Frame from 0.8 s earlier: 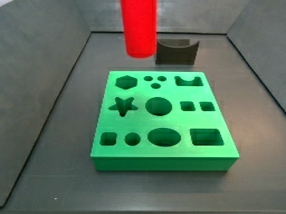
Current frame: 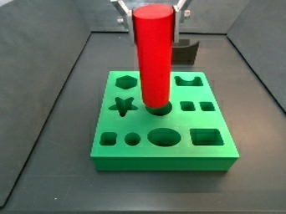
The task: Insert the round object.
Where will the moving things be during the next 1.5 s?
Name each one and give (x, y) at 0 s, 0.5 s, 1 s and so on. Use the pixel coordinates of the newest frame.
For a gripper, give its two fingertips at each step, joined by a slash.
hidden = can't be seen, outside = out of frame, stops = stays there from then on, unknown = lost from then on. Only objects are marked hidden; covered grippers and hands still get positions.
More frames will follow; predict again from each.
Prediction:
red cylinder: (155, 55) (155, 65) (160, 72) (162, 77)
robot gripper: (133, 44)/(176, 42) (136, 55)/(175, 54) (141, 63)/(179, 62) (144, 70)/(181, 68)

